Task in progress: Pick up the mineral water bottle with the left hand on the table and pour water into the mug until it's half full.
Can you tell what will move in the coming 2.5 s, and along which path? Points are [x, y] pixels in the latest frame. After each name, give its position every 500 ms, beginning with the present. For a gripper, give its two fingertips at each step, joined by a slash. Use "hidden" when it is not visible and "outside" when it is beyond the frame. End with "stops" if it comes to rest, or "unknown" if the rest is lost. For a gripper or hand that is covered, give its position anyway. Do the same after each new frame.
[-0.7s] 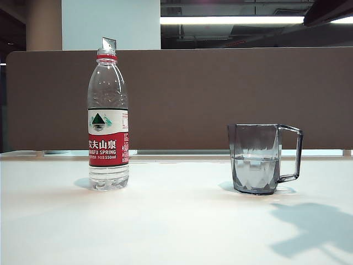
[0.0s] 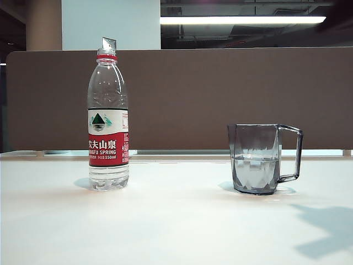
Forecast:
robot's right gripper: [318, 30]/[318, 30] outside outside outside outside outside

